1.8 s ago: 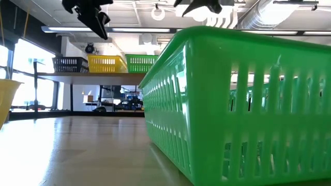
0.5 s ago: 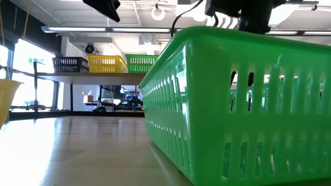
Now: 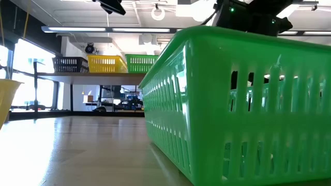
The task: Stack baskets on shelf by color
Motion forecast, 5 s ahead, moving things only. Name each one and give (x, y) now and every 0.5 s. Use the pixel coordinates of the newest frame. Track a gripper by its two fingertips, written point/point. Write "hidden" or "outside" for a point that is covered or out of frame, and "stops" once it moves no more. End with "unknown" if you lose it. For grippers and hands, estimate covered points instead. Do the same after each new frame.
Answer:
black plastic basket: hidden hidden hidden hidden hidden (155, 52) (147, 42) (138, 32) (127, 31) (112, 44) (101, 22)
robot's left gripper: (124, 14)/(121, 10) (124, 12)/(121, 8) (125, 12)/(121, 9) (126, 13)/(122, 8) (130, 8)/(124, 4) (139, 30)/(134, 30) (139, 30)/(134, 31) (122, 40)/(119, 41) (115, 34)/(115, 34) (110, 34)/(110, 34) (103, 5)/(103, 5)
robot's right gripper: (227, 114)/(238, 118) (226, 113)/(227, 113) (201, 83)/(201, 83) (194, 72)/(194, 72) (188, 73)/(188, 73) (178, 71)/(178, 71) (166, 56)/(166, 56) (157, 35)/(157, 35) (156, 32)/(156, 32) (152, 32)/(158, 40) (140, 12)/(146, 26)

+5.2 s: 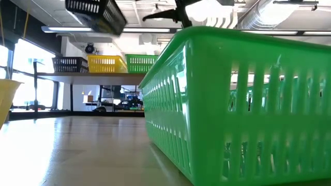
black plastic basket: (96, 13) (86, 16) (76, 18) (84, 20) (98, 23) (91, 30) (83, 37) (77, 44) (75, 51) (72, 57) (71, 60)
robot's left gripper: outside outside (73, 9)/(73, 9) (76, 13)/(76, 13) (107, 16)/(107, 16) (99, 25)/(99, 25) (82, 35)/(82, 35) (81, 40)/(81, 40) (79, 46)/(79, 46) (79, 49)/(78, 49) (76, 50)/(74, 51)
robot's right gripper: (137, 2)/(142, 17) outside/(139, 12) outside/(140, 2) outside/(146, 9) outside/(155, 2) (162, 3)/(161, 12) (163, 4)/(161, 14) (162, 2)/(160, 12) stops

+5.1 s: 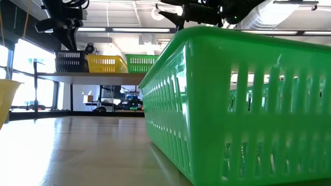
robot's left gripper: (75, 50)/(73, 51) (75, 44)/(74, 44) (77, 51)/(76, 52) (76, 51)/(75, 52) (80, 43)/(79, 43) (85, 37)/(84, 35) (86, 29)/(84, 27) (89, 24)/(87, 21) (90, 23)/(88, 20) (92, 27)/(90, 25) (93, 31)/(92, 28)
robot's right gripper: (160, 0)/(158, 10) outside/(157, 9) outside/(157, 10) (159, 1)/(157, 10) (153, 2)/(152, 13) (147, 18)/(150, 31) (189, 64)/(198, 71) (227, 77)/(236, 79) (274, 77)/(277, 74) (302, 75)/(307, 73) (318, 97)/(326, 95)

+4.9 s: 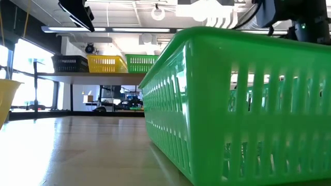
green plastic basket: hidden hidden hidden hidden hidden hidden (153, 63) (135, 51) (127, 45) (121, 43) (119, 40)
robot's left gripper: (93, 31)/(92, 28) (93, 31)/(92, 28) (93, 30)/(91, 27) (93, 30)/(91, 27) (99, 28)/(97, 20) (109, 4)/outside (108, 10)/(97, 2) (112, 19)/(101, 15) (116, 32)/(106, 34) (108, 38)/(97, 42) (102, 41)/(101, 41)
robot's right gripper: (313, 92)/(321, 91) (322, 105)/outside (329, 112)/outside (290, 91)/(290, 91) (246, 60)/(246, 60) (211, 59)/(211, 59) (176, 56)/(176, 56) (158, 49)/(158, 49) (152, 46)/(152, 46) (142, 38)/(142, 38) (139, 33)/(139, 33)

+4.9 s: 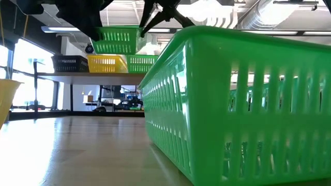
green plastic basket: (118, 40) (120, 41) (122, 42) (129, 32) (137, 25) (140, 38) (141, 48) (142, 51) (140, 57) (139, 61) (139, 61)
robot's left gripper: (103, 40)/(100, 41) (102, 41)/(102, 41) (103, 41)/(103, 41) (112, 30)/(112, 30) (128, 22)/(128, 22) (133, 37)/(133, 37) (133, 48)/(133, 48) (133, 51)/(133, 51) (133, 51)/(131, 52) (131, 39)/(130, 40) (123, 35)/(121, 33)
robot's right gripper: (139, 33)/(139, 33) (136, 34)/(143, 40) (136, 34)/(146, 42) (150, 15)/(159, 23) (154, 4)/(162, 12) (156, 9)/(165, 16) (159, 17)/(166, 23) (158, 16)/(165, 23) (157, 16)/(165, 23) (151, 5)/(158, 15) (177, 14)/(187, 25)

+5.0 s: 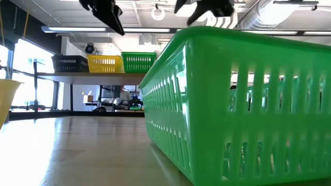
yellow plastic basket: hidden hidden hidden hidden hidden hidden (279, 67) (226, 48) (170, 56) (154, 46) (150, 34)
robot's left gripper: (123, 35)/(121, 33) (121, 22)/(117, 18) (115, 7)/outside outside outside outside outside outside (133, 4)/(124, 0) (138, 27)/(128, 28) (140, 34)/(134, 37)
robot's right gripper: (177, 14)/(187, 25) (253, 35)/(266, 43) outside outside outside outside outside (236, 40)/(236, 40) (196, 54)/(196, 54) (185, 47)/(185, 47) (178, 29)/(178, 29)

